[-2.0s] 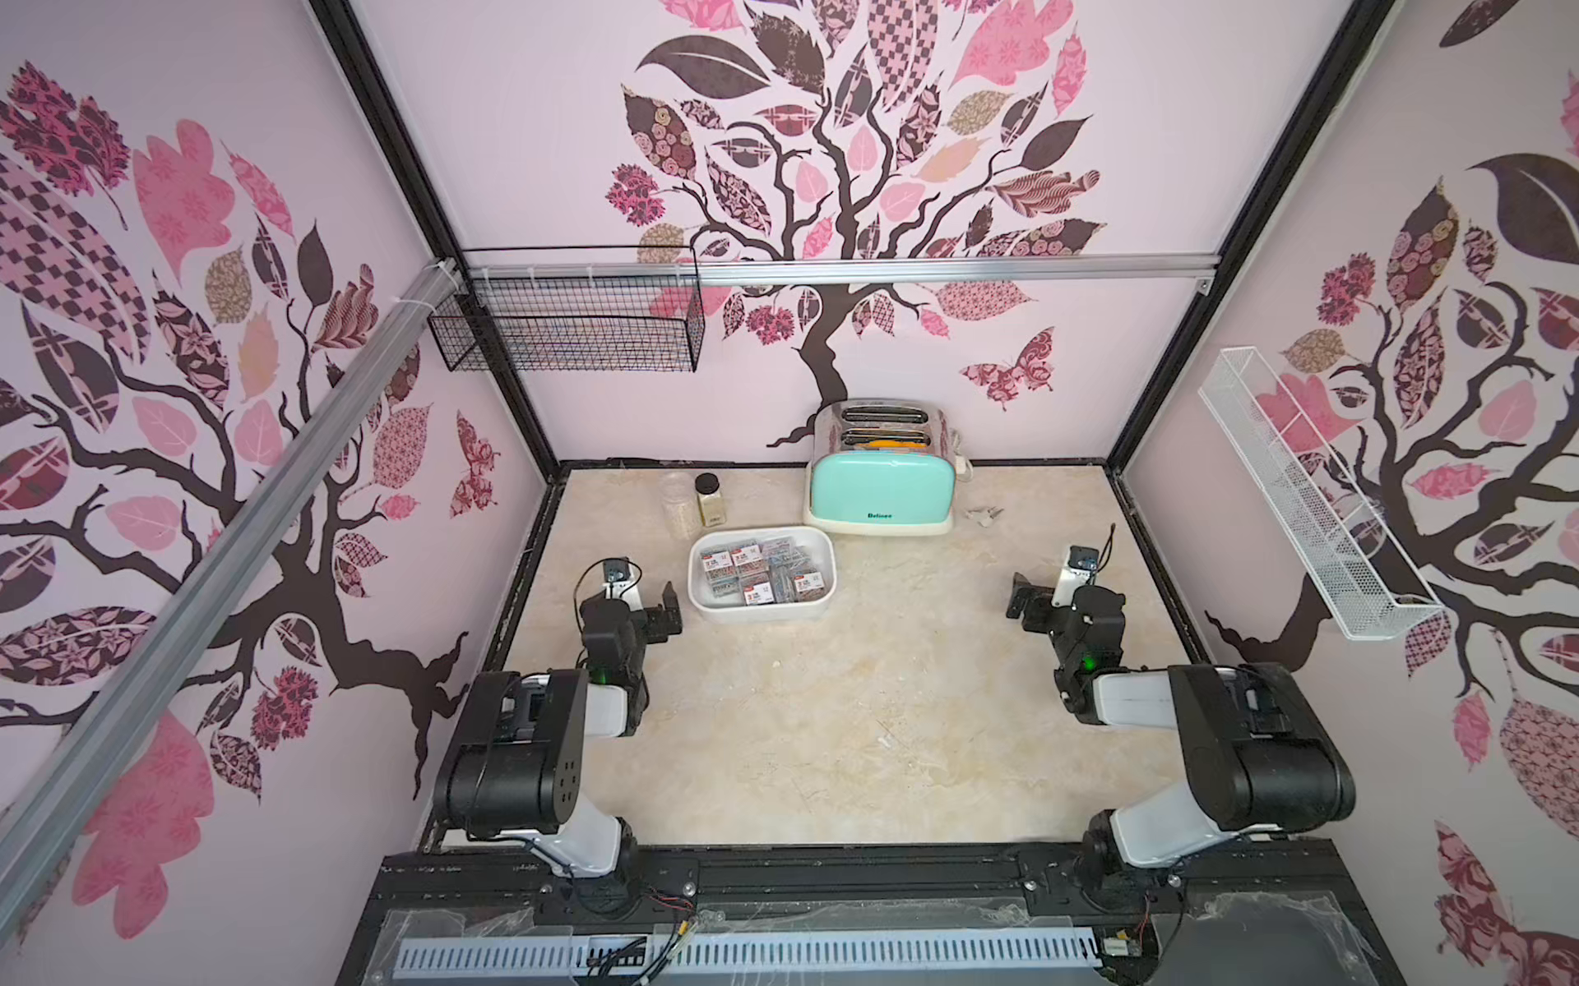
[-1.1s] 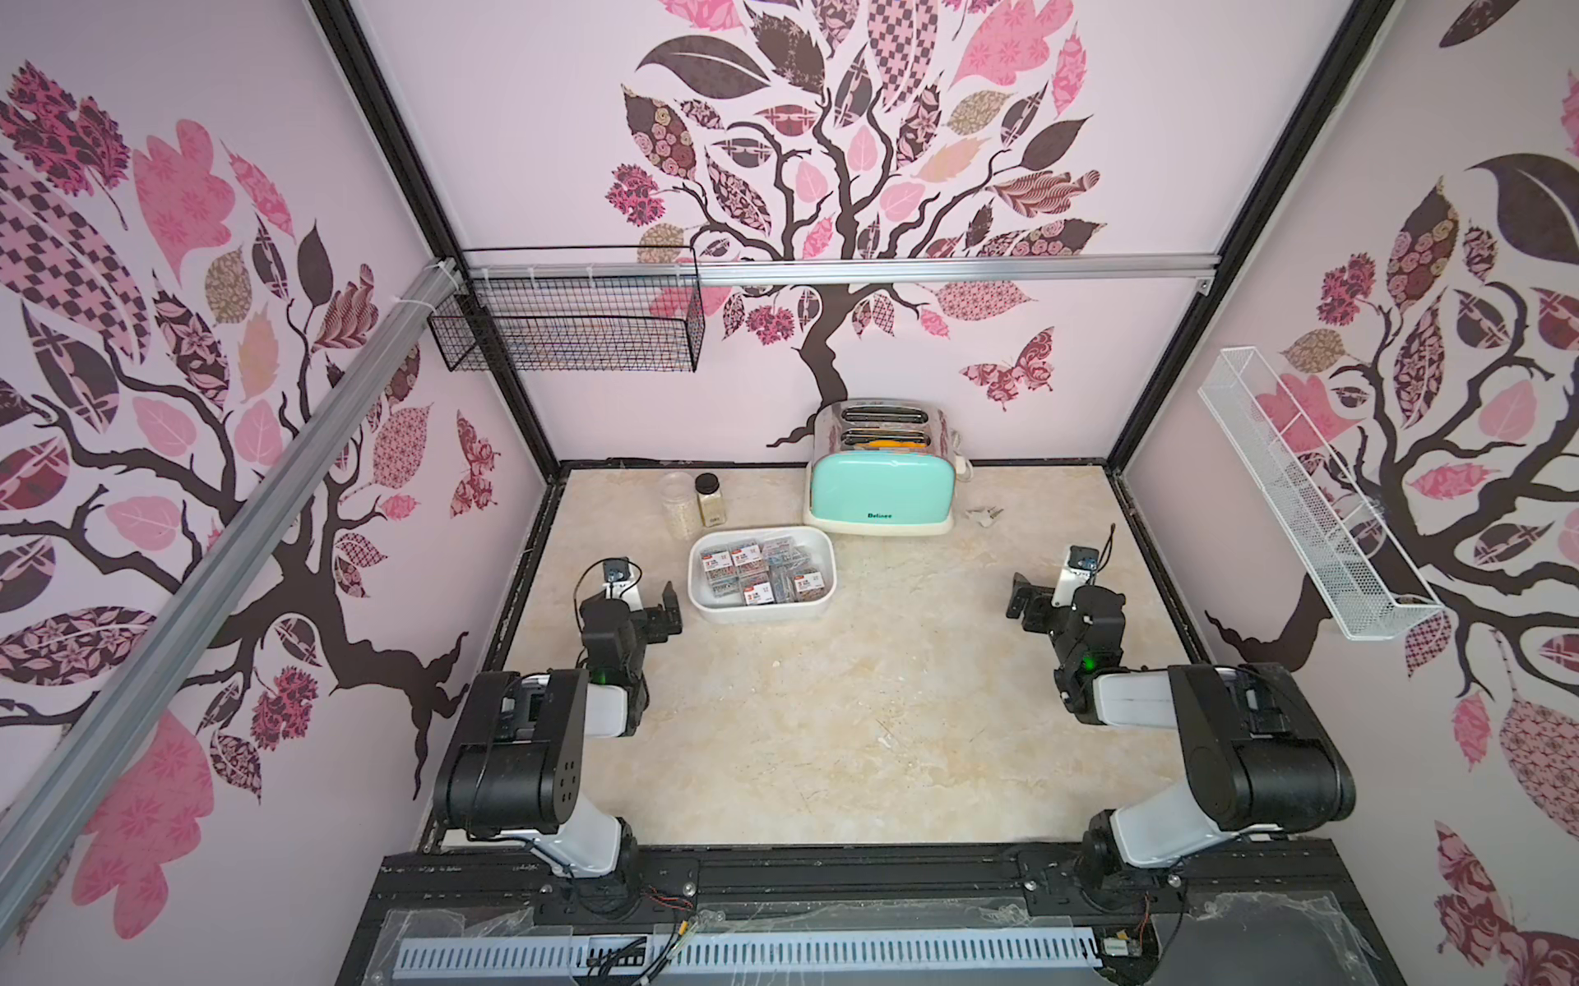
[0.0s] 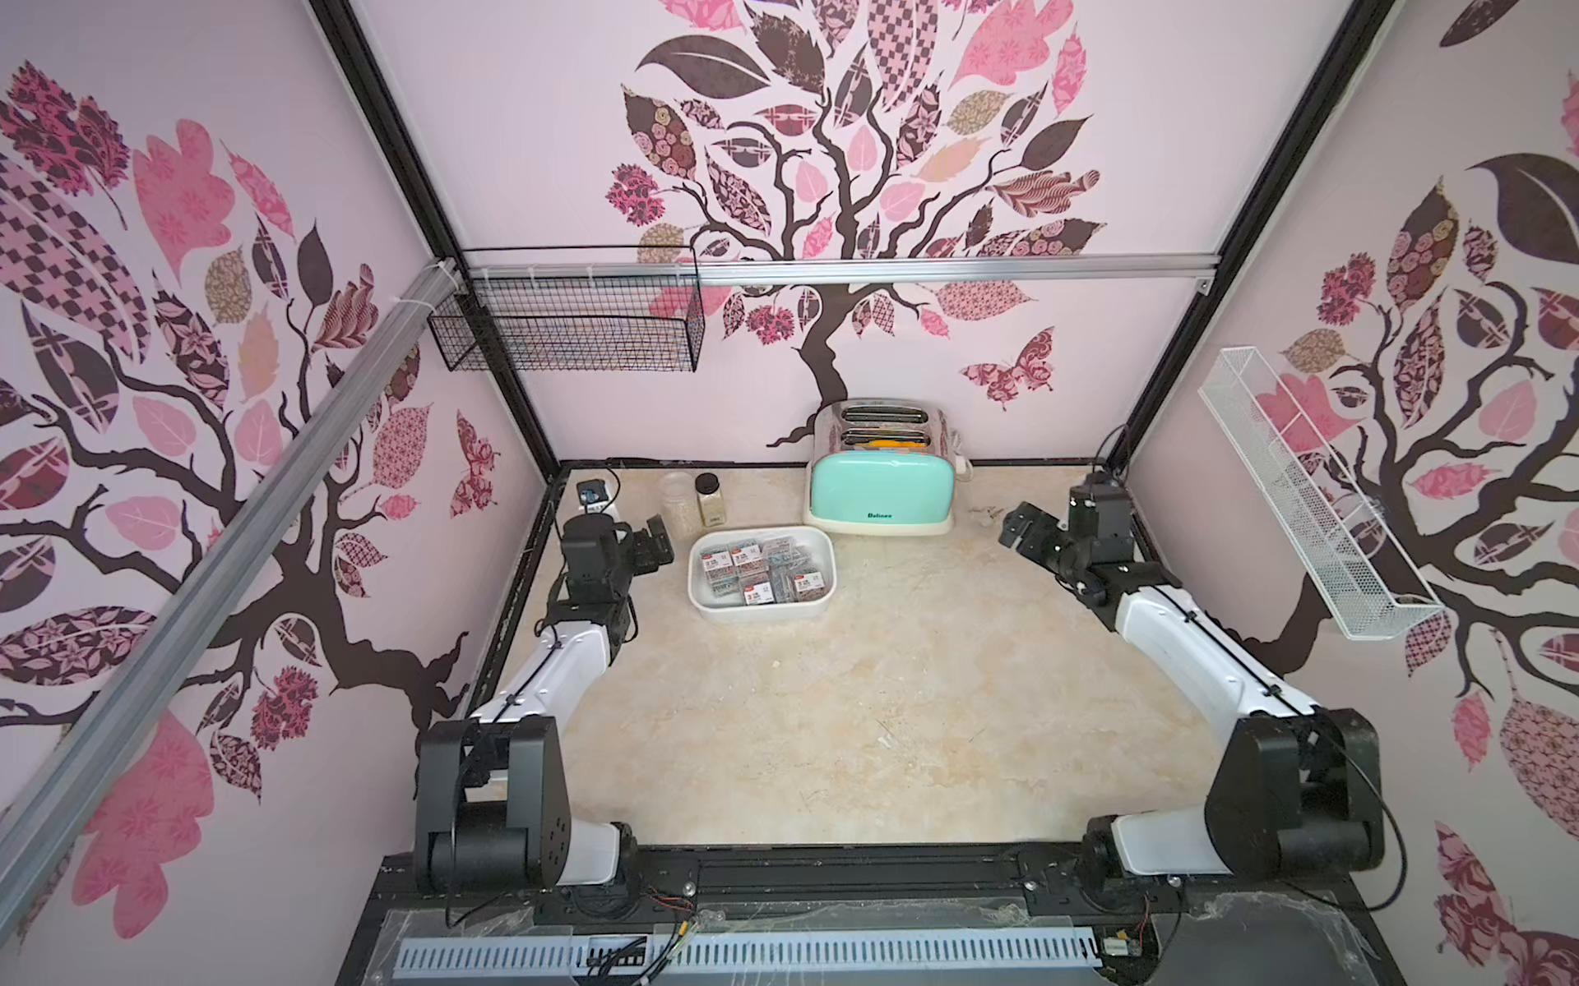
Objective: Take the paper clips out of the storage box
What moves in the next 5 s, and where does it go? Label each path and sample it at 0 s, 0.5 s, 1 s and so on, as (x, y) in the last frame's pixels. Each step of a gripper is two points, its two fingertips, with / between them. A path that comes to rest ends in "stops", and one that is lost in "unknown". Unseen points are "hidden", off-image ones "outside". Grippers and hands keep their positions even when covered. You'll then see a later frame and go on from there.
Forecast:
robot's left gripper: (601, 530)/(660, 518) (608, 531)/(665, 512) (626, 565)/(688, 547) (619, 591)/(681, 571) (627, 601)/(690, 581) (634, 603)/(697, 586) (637, 604)/(699, 586) (638, 602)/(700, 585) (642, 600)/(704, 583) (644, 590)/(706, 575) (652, 585)/(712, 571)
robot's right gripper: (1004, 518)/(1055, 546) (893, 529)/(949, 536) (818, 523)/(867, 519) (775, 533)/(821, 525) (752, 565)/(797, 551) (752, 555)/(795, 541) (759, 557)/(791, 546) (764, 555)/(789, 547) (766, 545)/(792, 536) (793, 546)/(821, 537) (860, 615)/(889, 608)

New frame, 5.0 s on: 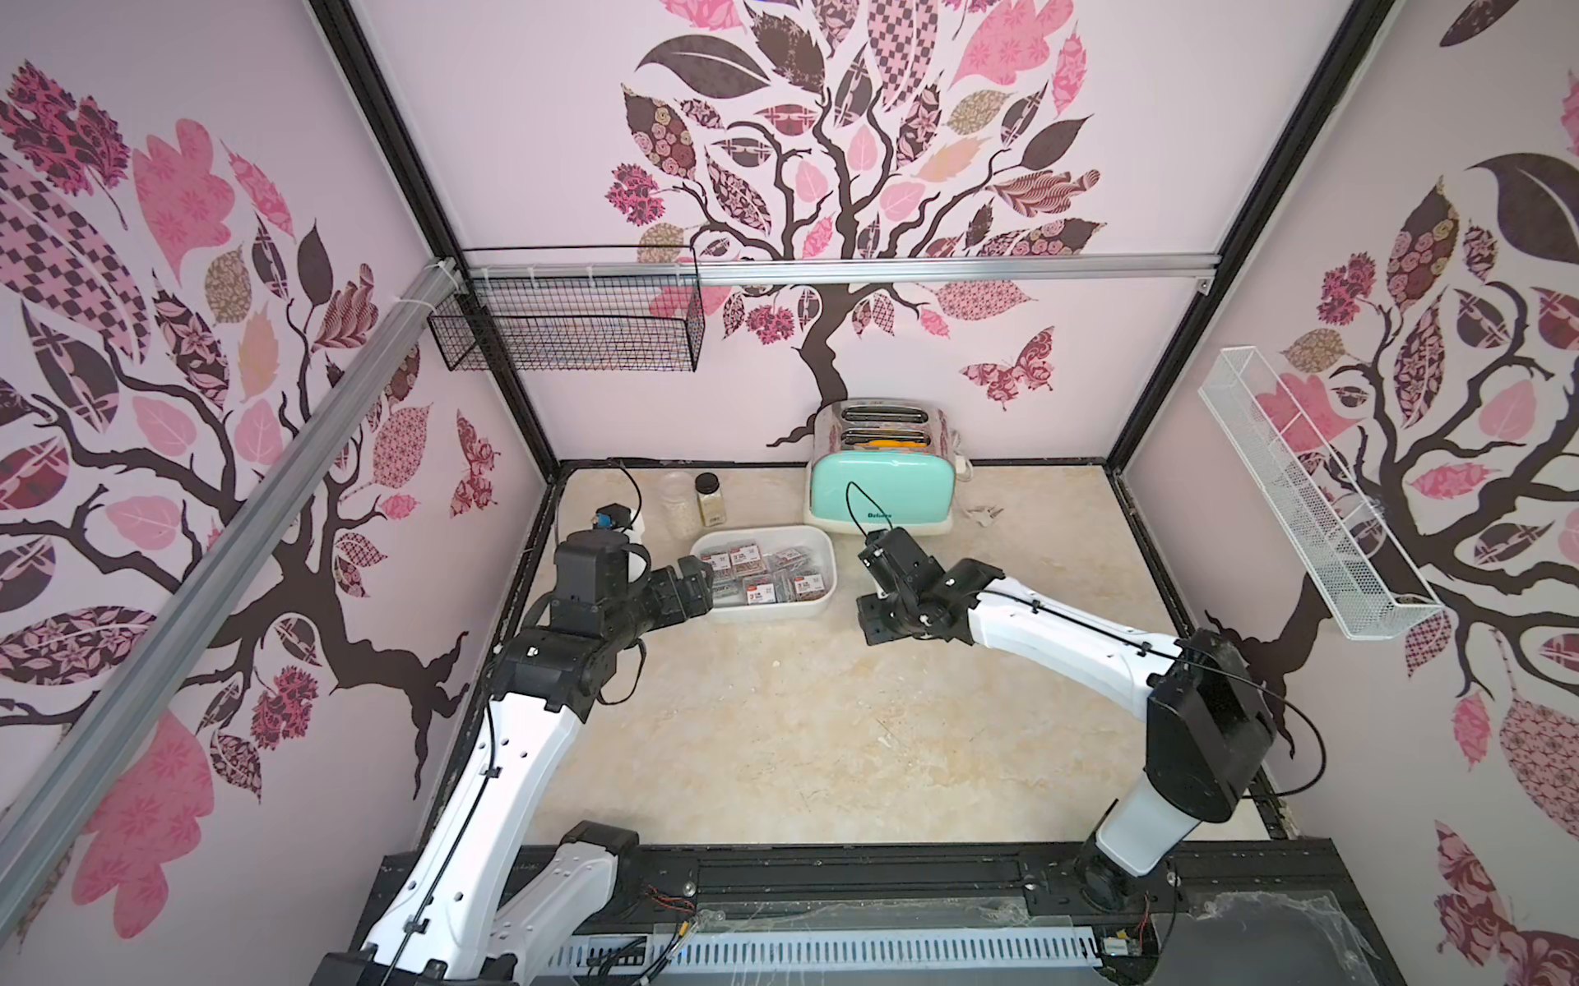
robot's left gripper: (653, 586)/(713, 571) (684, 584)/(743, 575) (691, 579)/(750, 570) (692, 577)/(752, 568) (692, 577)/(753, 569) (692, 579)/(753, 570) (692, 579)/(753, 570) (690, 574)/(752, 566) (717, 570)/(767, 563) (732, 571)/(773, 566) (727, 579)/(766, 576)
robot's right gripper: (862, 620)/(892, 613) (871, 632)/(901, 630) (875, 643)/(904, 642) (875, 647)/(904, 647) (879, 667)/(915, 666) (874, 666)/(913, 663) (876, 668)/(912, 664) (866, 659)/(913, 651) (864, 601)/(923, 594) (872, 587)/(931, 580) (884, 587)/(944, 581)

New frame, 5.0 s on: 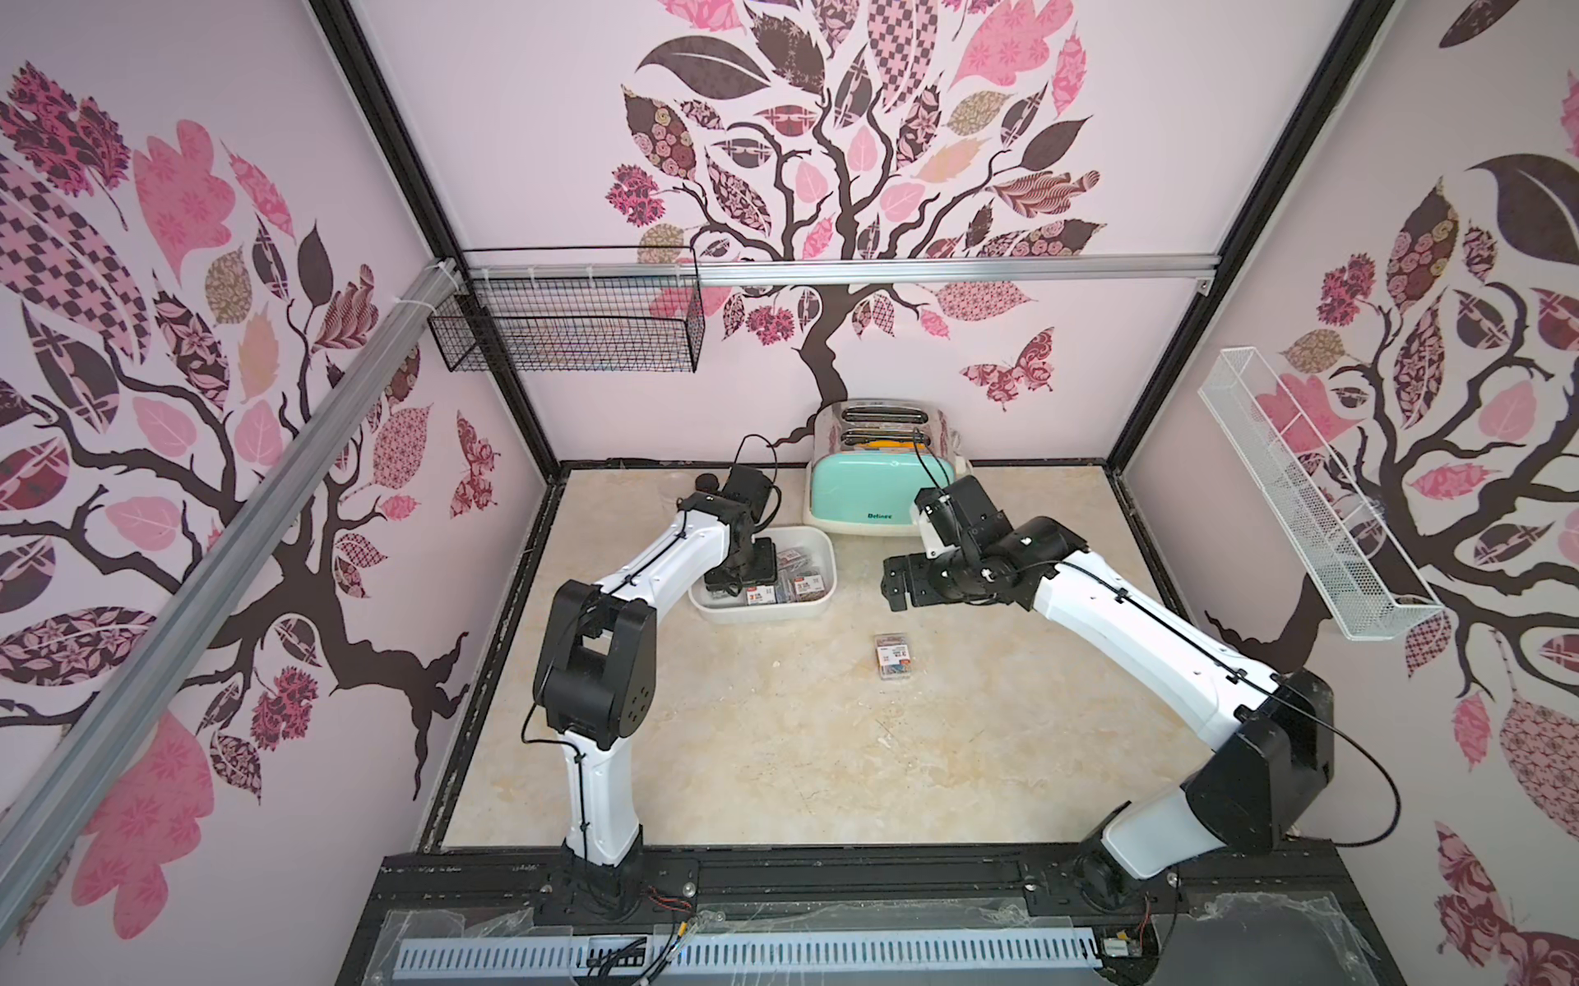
clear paper clip box 2: (757, 592) (757, 592) hidden hidden hidden (760, 589) (771, 598) (799, 632) (824, 658) (844, 656) (852, 658)
robot's left gripper: (728, 579)/(765, 576) (728, 593)/(767, 591) (736, 594)/(780, 591) (735, 595)/(776, 593) (743, 590)/(771, 588) (741, 581)/(769, 578) (745, 562)/(775, 560) (785, 610)/(817, 609) (812, 653)/(843, 651) (829, 648)/(858, 645) (835, 653)/(865, 650)
robot's right gripper: (884, 588)/(944, 581) (886, 584)/(946, 579) (888, 584)/(948, 578) (888, 583)/(947, 578) (887, 584)/(945, 579) (886, 585)/(945, 579) (885, 585)/(944, 580) (893, 601)/(953, 596) (910, 615)/(971, 612) stops

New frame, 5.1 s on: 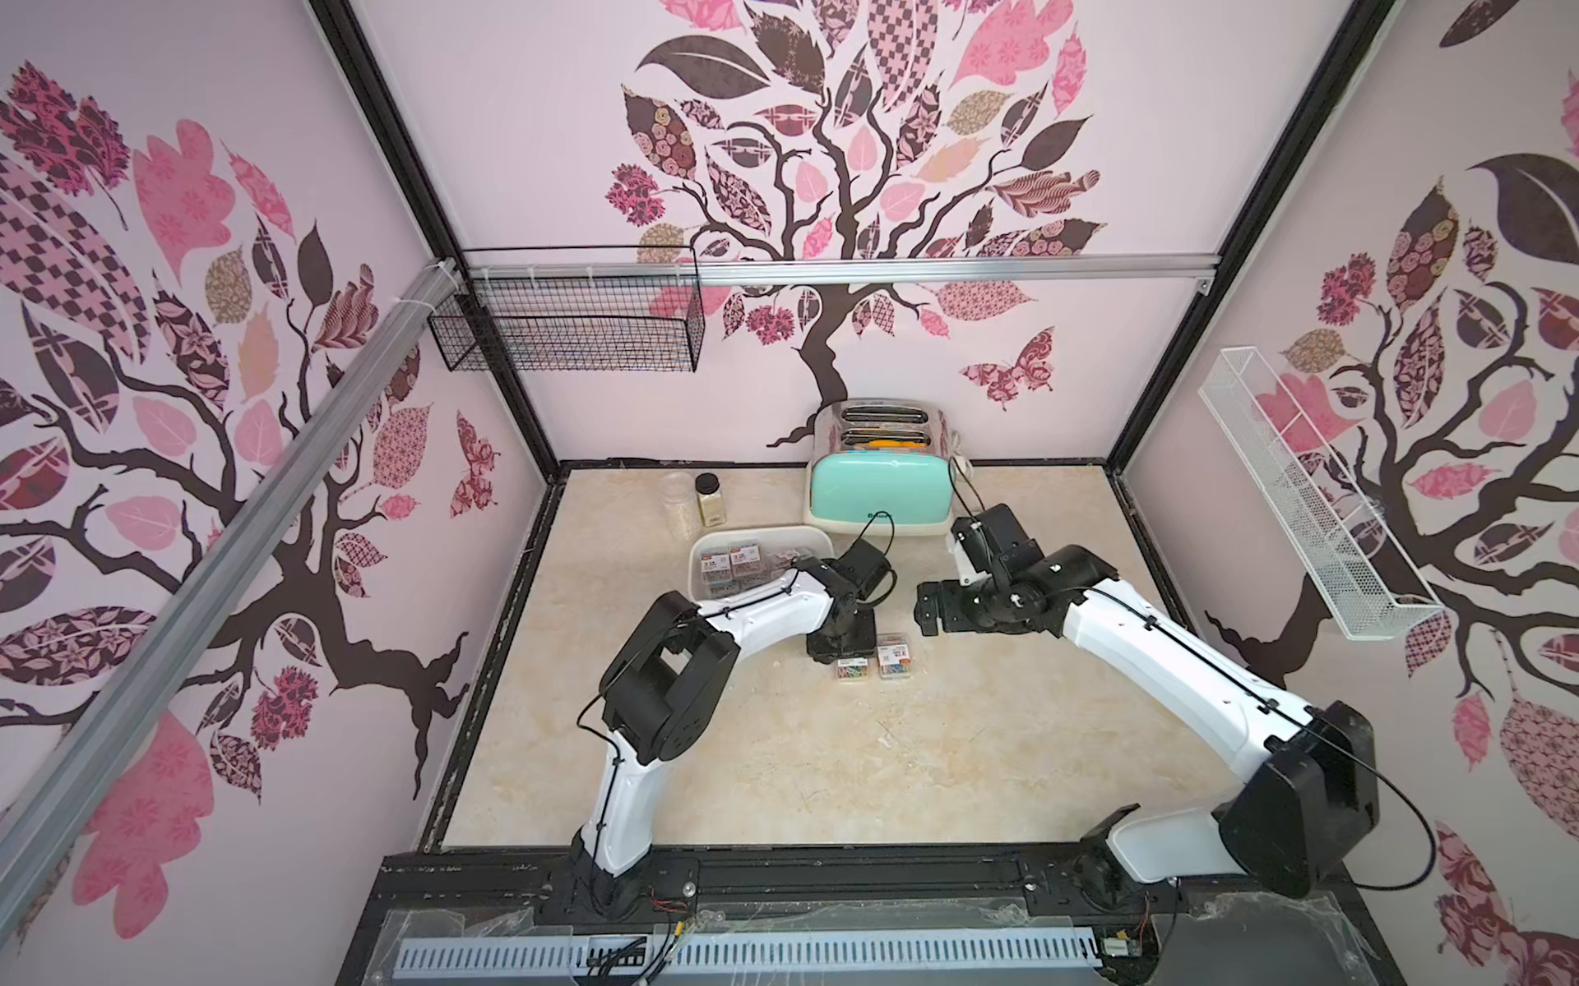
robot's left gripper: (836, 652)/(866, 650) (838, 650)/(867, 649) (833, 649)/(869, 647) (827, 621)/(863, 618) (805, 643)/(820, 641) (814, 653)/(829, 652) (818, 651)/(834, 651) (825, 653)/(842, 654) (819, 645)/(847, 646) (786, 591)/(826, 590) (769, 572)/(814, 573)

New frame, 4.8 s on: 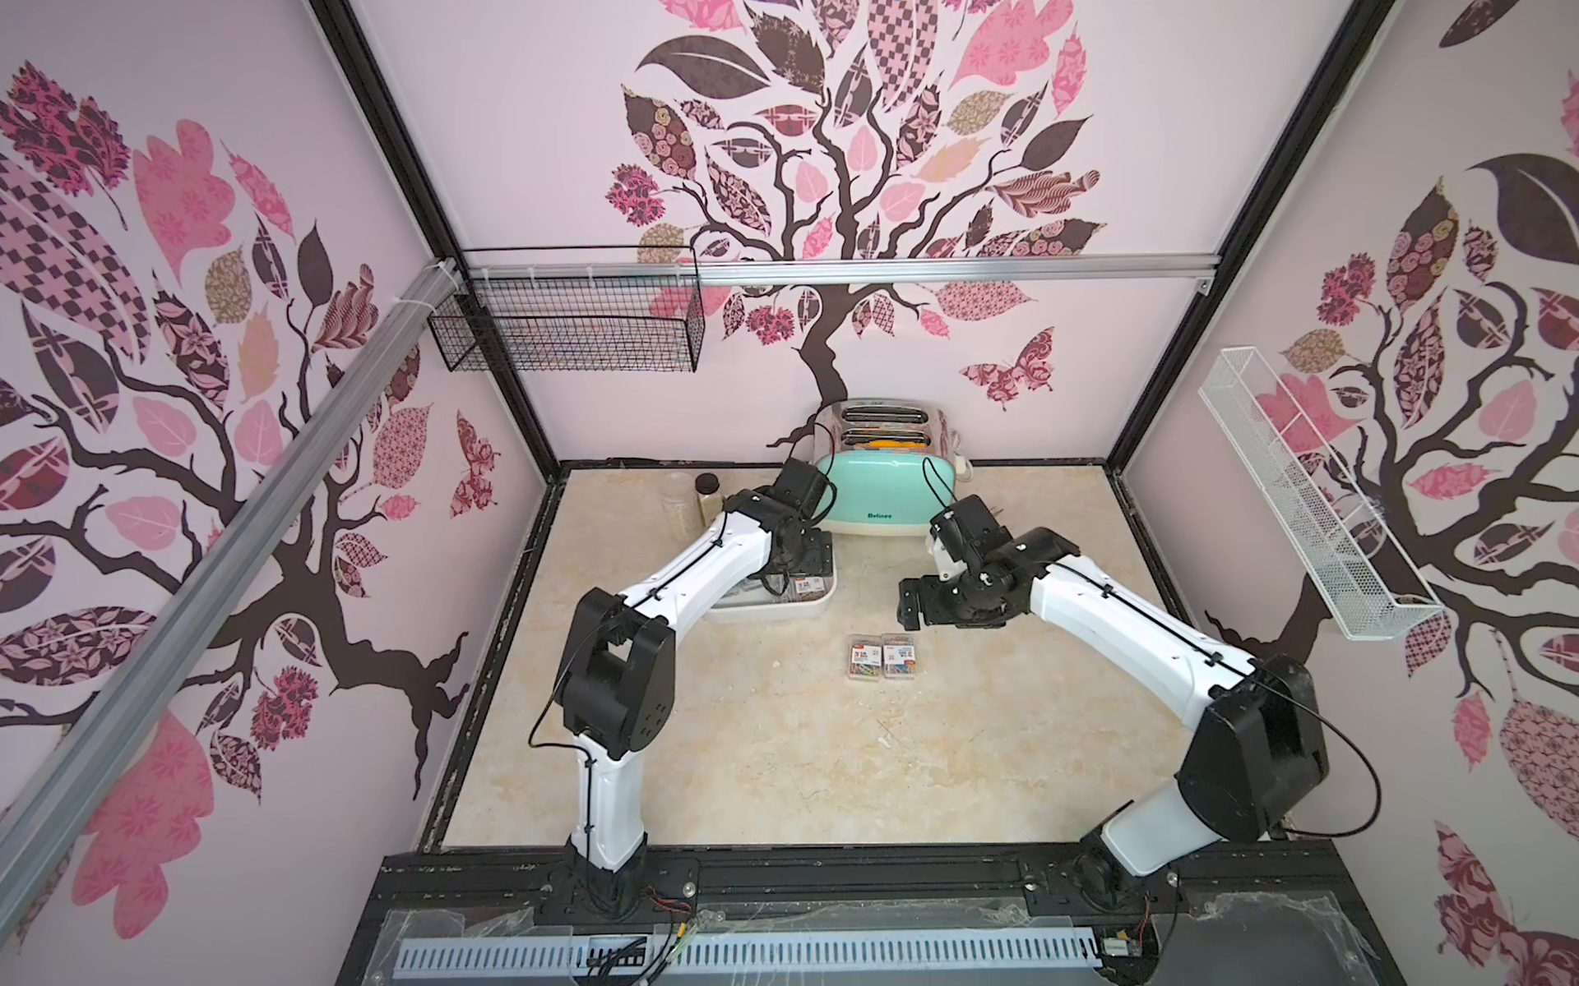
clear paper clip box 3: (807, 584) (807, 584) hidden hidden hidden hidden (841, 609) (850, 608) (858, 607) stops
robot's left gripper: (770, 564)/(820, 562) (764, 577)/(802, 578) (767, 591)/(797, 592) (776, 591)/(789, 591) (792, 564)/(807, 563) (811, 588)/(824, 585) (834, 606)/(847, 606) (847, 600)/(859, 600) stops
robot's right gripper: (900, 616)/(959, 615) (901, 613)/(960, 612) (900, 614)/(959, 613) (899, 613)/(956, 613) (888, 607)/(942, 607) (860, 577)/(905, 585) (848, 571)/(889, 586) (840, 571)/(881, 585) (835, 576)/(871, 587) stops

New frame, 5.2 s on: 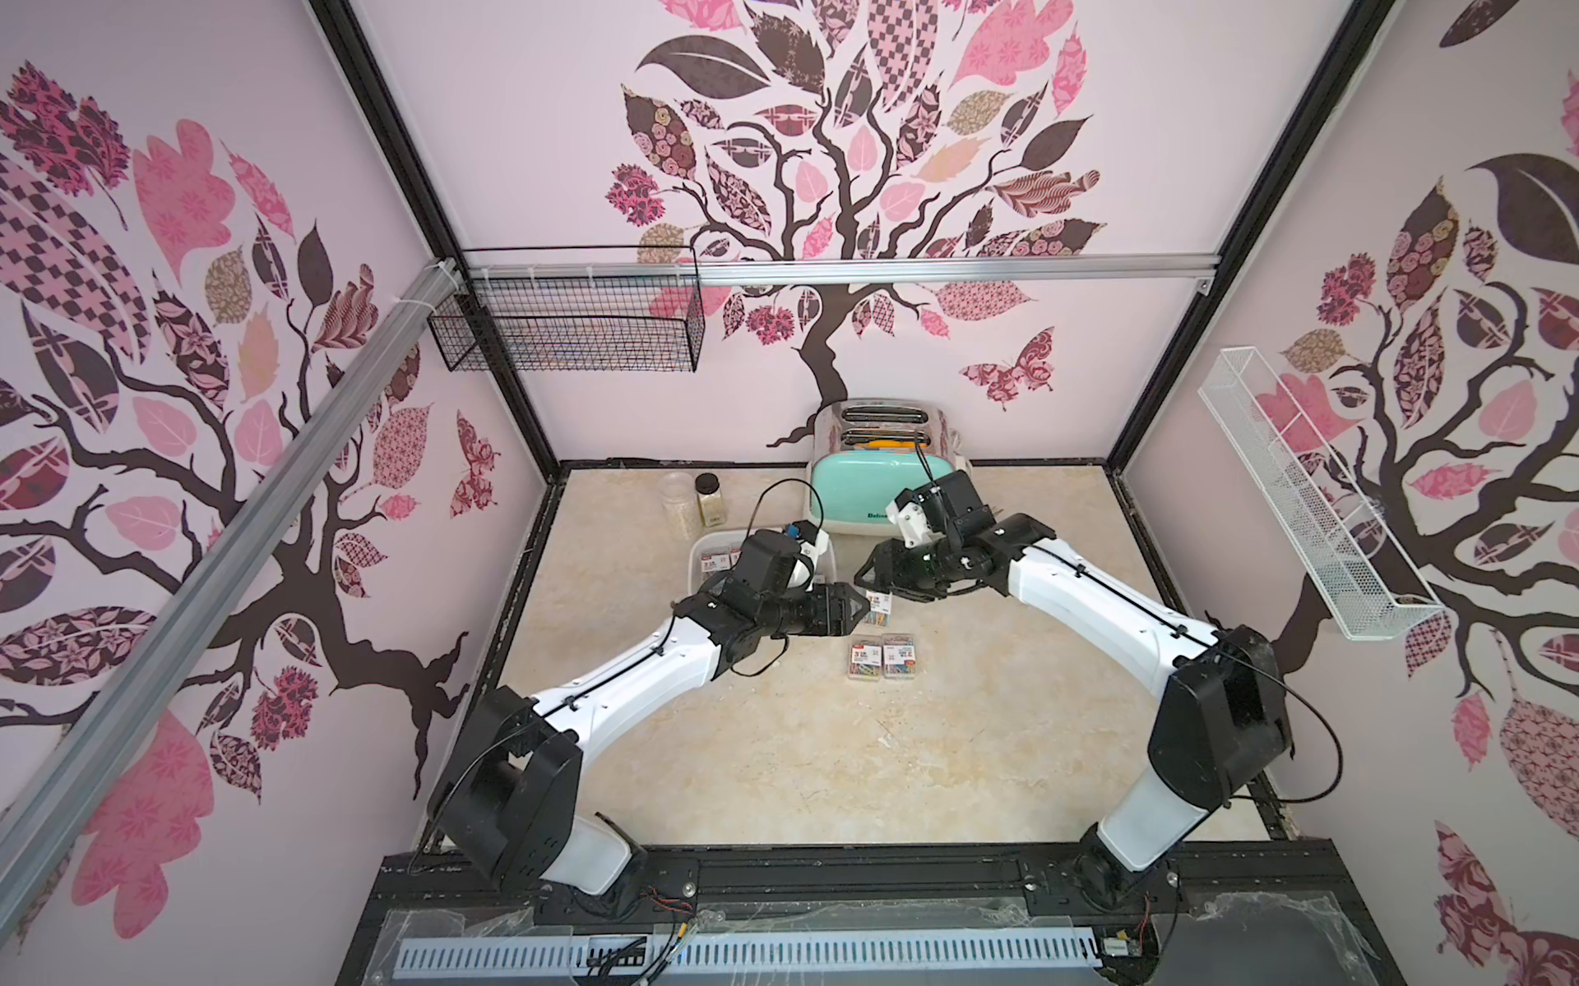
clear paper clip box 3: (876, 606) (921, 613) (937, 635) (942, 651) stops
robot's left gripper: (834, 606)/(869, 606) (797, 609)/(839, 608) (794, 607)/(837, 607) (796, 610)/(838, 609) (797, 614)/(839, 614) (798, 611)/(840, 612) (798, 612)/(841, 613) (798, 612)/(841, 612) (792, 605)/(847, 605) (780, 605)/(836, 604) (769, 608)/(827, 605)
robot's right gripper: (858, 579)/(883, 585) (905, 585)/(933, 587) (925, 621)/(953, 621) (923, 638)/(952, 638) (922, 640)/(950, 640) (918, 636)/(951, 637) (917, 634)/(953, 635) (945, 618)/(975, 621) (952, 629)/(980, 634) (945, 640)/(974, 645) (940, 641)/(969, 646)

